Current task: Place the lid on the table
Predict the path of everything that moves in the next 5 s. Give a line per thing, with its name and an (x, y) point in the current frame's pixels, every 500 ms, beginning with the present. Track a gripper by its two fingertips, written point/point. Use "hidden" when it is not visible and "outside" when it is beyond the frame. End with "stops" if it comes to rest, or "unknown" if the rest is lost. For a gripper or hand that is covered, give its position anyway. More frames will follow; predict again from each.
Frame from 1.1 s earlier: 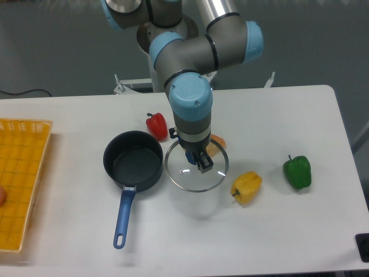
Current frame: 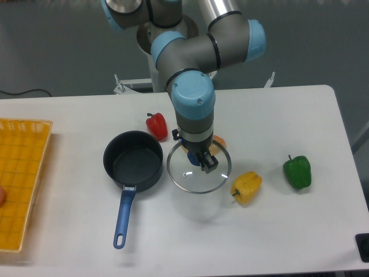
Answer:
glass lid with blue knob: (199, 165) (199, 176) (197, 183) (194, 187) (190, 188) (187, 190) (186, 191) stops
gripper: (203, 166)/(193, 151) (207, 176)/(195, 162) (204, 185)/(190, 172) (201, 186)/(188, 174) (196, 189)/(183, 176) (193, 191)/(180, 177) (192, 191)/(179, 177) (191, 192)/(178, 179) (191, 193)/(178, 180) stops

